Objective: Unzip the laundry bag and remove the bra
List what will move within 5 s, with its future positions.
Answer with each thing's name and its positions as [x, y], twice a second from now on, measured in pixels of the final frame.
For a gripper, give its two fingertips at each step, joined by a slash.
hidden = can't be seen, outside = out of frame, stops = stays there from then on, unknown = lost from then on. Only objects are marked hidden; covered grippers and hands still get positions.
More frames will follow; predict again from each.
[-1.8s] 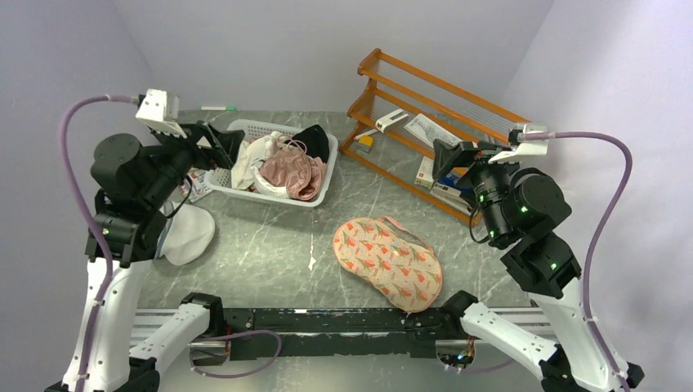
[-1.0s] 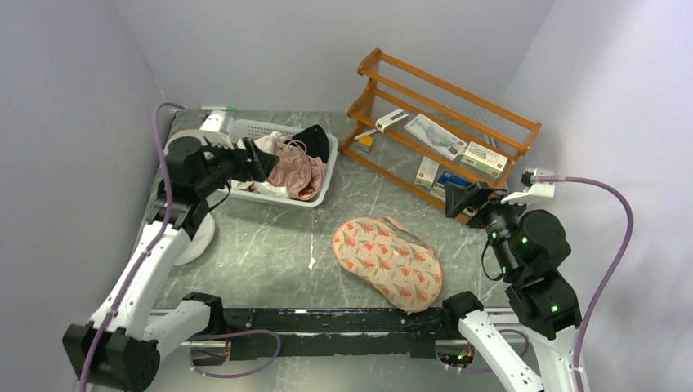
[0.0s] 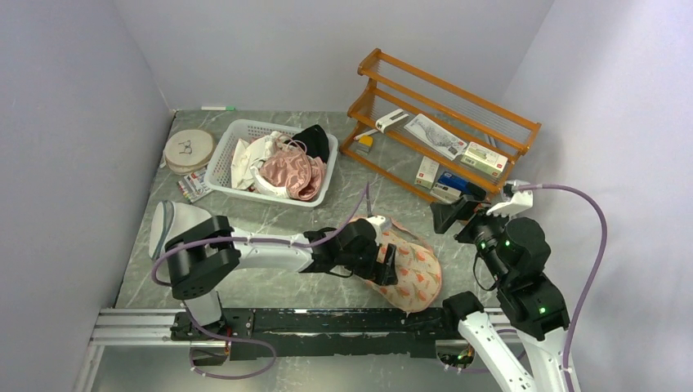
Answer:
peach floral laundry bag: [390, 262] [371, 255] [364, 252] [365, 250] [364, 231] [360, 211] [360, 208] [363, 206] [359, 203] [352, 203] [343, 208]
robot's left gripper: [374, 270]/[396, 281] [337, 232]/[360, 239] [315, 265]/[336, 271] [334, 282]/[346, 281] [353, 249]/[353, 249] [348, 225]/[348, 225] [346, 223]/[346, 223] [346, 222]/[346, 222] [344, 220]/[344, 220] [330, 221]/[330, 221] [318, 230]/[318, 230]
robot's right gripper: [433, 202]/[465, 207] [420, 204]/[451, 207] [373, 228]/[398, 228] [358, 248]/[384, 244] [359, 248]/[383, 244] [346, 252]/[365, 246] [340, 254]/[353, 249] [340, 243]/[351, 241] [349, 238]/[351, 238] [366, 237]/[367, 237] [361, 249]/[362, 249]

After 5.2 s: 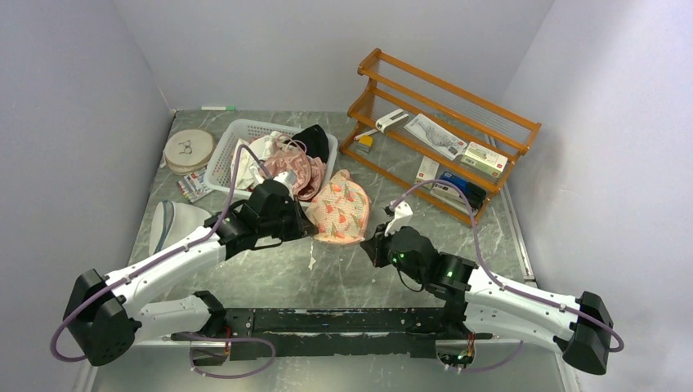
peach floral laundry bag: [339, 210] [332, 211] [336, 227] [344, 230] [343, 218] stops
robot's left gripper: [314, 230]/[314, 230] [303, 231]/[310, 230] [316, 243]/[317, 243] [320, 244]/[320, 244] [325, 234]/[325, 234] [311, 232]/[330, 235] [312, 259]/[330, 256] [328, 248]/[328, 248] [330, 242]/[330, 242] stops
robot's right gripper: [363, 242]/[364, 242] [357, 242]/[357, 242] [338, 266]/[339, 266] [333, 279]/[335, 278] [332, 258]/[354, 246] [355, 257]/[377, 251] [343, 271]/[360, 264] [337, 272]/[349, 266] [332, 263]/[339, 261] [347, 258]/[348, 258] [351, 262]/[352, 261]

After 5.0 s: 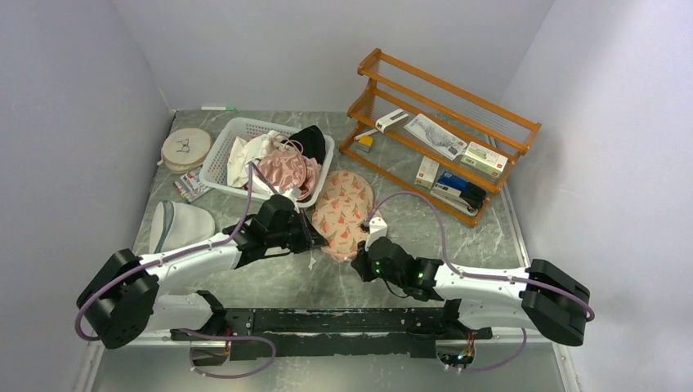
peach floral laundry bag: [343, 214] [343, 215] [343, 214] [344, 212] [345, 213] [343, 216] [339, 213] [335, 213] [335, 228] stops
robot's left gripper: [326, 242]/[326, 242] [322, 246]/[322, 246] [324, 244]/[324, 244] [323, 243]/[323, 243] [317, 248]/[333, 243] [329, 264]/[339, 255] [329, 251]/[329, 251] [320, 248]/[320, 247] [303, 265]/[323, 258] [306, 255]/[329, 262] [328, 261]/[343, 273]
robot's right gripper: [352, 262]/[353, 262] [348, 268]/[354, 265] [334, 271]/[345, 266] [338, 261]/[339, 261] [343, 262]/[344, 262] [332, 265]/[333, 265] [345, 264]/[346, 263] [356, 254]/[357, 254] [340, 274]/[340, 273] stops

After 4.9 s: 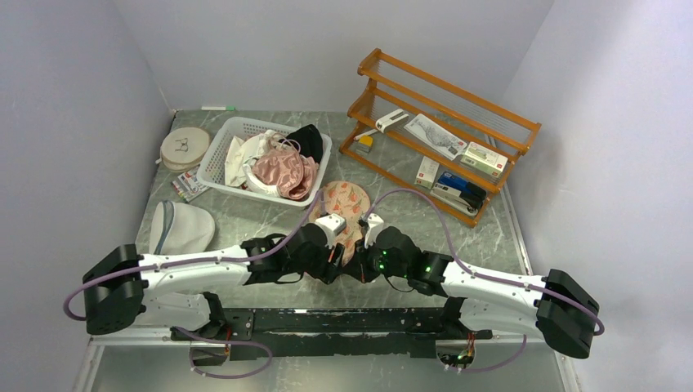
robot's left gripper: [326, 259]/[342, 271] [335, 262]/[335, 263] [314, 271]/[314, 271] [312, 272]/[312, 272] [311, 271]/[311, 271] [310, 272]/[310, 272] [306, 270]/[315, 275] [316, 266]/[330, 275] [323, 268]/[323, 268] stops
robot's right gripper: [343, 269]/[344, 269] [348, 266]/[348, 265] [371, 234]/[371, 234] [345, 268]/[352, 264] [338, 270]/[344, 265] [336, 267]/[342, 261] [338, 267]/[338, 266] [335, 267]/[336, 267] [332, 268]/[336, 265] [330, 262]/[335, 259] [330, 261]/[333, 259]

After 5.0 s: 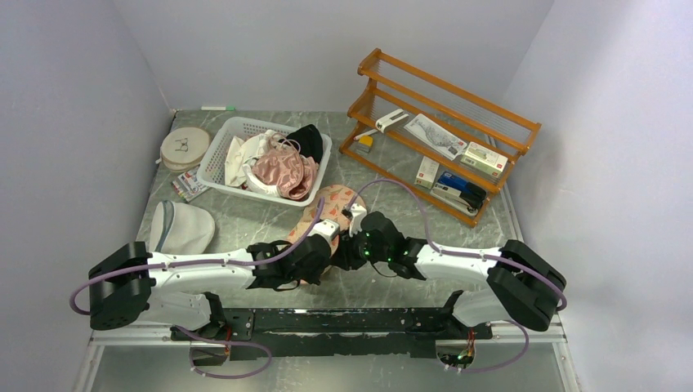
peach floral laundry bag: [326, 231] [329, 230] [329, 230] [323, 241] [320, 247] [319, 247] [314, 246] stops
robot's left gripper: [323, 269]/[323, 269] [323, 267]/[323, 267] [316, 273]/[316, 273] [312, 261]/[332, 271] [328, 244]/[349, 258] [336, 247]/[336, 247] [320, 248]/[320, 248] [321, 246]/[338, 258] [350, 240]/[369, 254] [349, 251]/[349, 251] [345, 255]/[356, 264]
robot's right gripper: [330, 261]/[333, 259] [343, 247]/[344, 247] [363, 235]/[364, 235] [359, 240]/[360, 240] [352, 247]/[353, 247] [354, 248]/[355, 247] [372, 230]/[373, 230] [372, 230]/[372, 230] [369, 237]/[369, 237] [372, 239]/[372, 239] [378, 237]/[379, 237]

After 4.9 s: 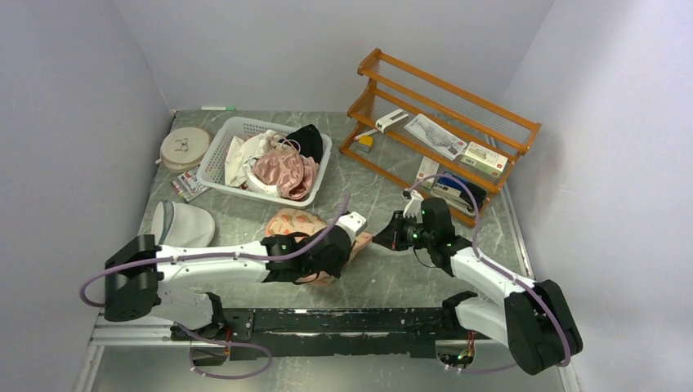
peach floral laundry bag: [312, 246] [325, 253] [329, 254] [326, 250] [327, 249] [332, 251] [330, 262] [331, 258] [350, 238] [368, 237] [370, 237]
pink bra with black straps: hidden hidden hidden hidden hidden hidden [327, 267] [331, 263] [343, 251] stops
robot's left gripper: [345, 257]/[348, 260] [338, 236]/[360, 251] [285, 189]/[315, 198] [206, 185]/[240, 180] [220, 186]/[254, 183] [221, 187]/[255, 184] [227, 187]/[260, 186] [230, 187]/[263, 187] [234, 188]/[267, 188] [269, 195]/[299, 205] [309, 241]/[332, 246]
robot's right gripper: [374, 238]/[375, 238] [385, 227]/[403, 227] [344, 253]/[364, 238] [320, 275]/[339, 253] [308, 272]/[326, 253] [333, 255]/[334, 254] [325, 260]/[329, 257] [336, 236]/[337, 235] [393, 212]/[394, 212] [419, 209]/[437, 218] [391, 222]/[410, 225]

